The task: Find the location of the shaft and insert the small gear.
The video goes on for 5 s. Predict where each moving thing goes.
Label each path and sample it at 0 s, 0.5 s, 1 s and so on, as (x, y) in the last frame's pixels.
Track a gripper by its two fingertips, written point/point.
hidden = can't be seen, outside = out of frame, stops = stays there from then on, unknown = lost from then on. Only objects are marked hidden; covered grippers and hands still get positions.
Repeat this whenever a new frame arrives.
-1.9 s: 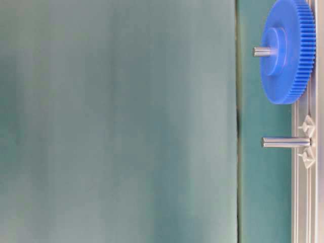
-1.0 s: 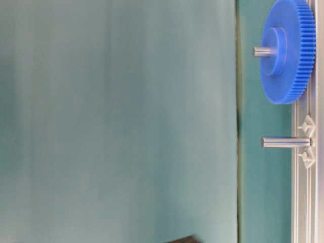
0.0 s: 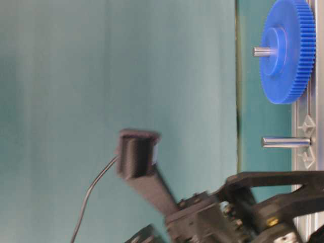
small blue gear: hidden hidden hidden hidden (293, 190) (248, 168) (258, 150) (262, 134) (261, 136) (260, 143) (260, 143)
black robot gripper: outside outside outside outside (276, 182)/(291, 196) (238, 161)/(247, 171) (248, 144)/(257, 152) (252, 128)/(261, 134) (251, 130)/(260, 136) (251, 138)/(260, 144) (250, 138)/(259, 144)

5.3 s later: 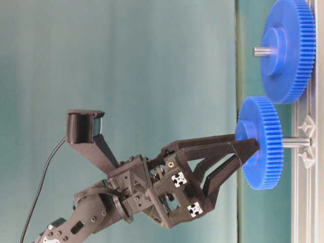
small blue gear: (259, 143) (285, 143) stops
black robot gripper: (250, 138)/(259, 144) (257, 159)/(265, 162) (200, 173)/(206, 179) (155, 174)/(158, 181) (140, 163)/(144, 168) (126, 183)/(131, 188) (118, 219)/(124, 223) (117, 231)/(124, 235) (118, 233)/(125, 238) (122, 234)/(129, 239) (123, 234)/(130, 239)

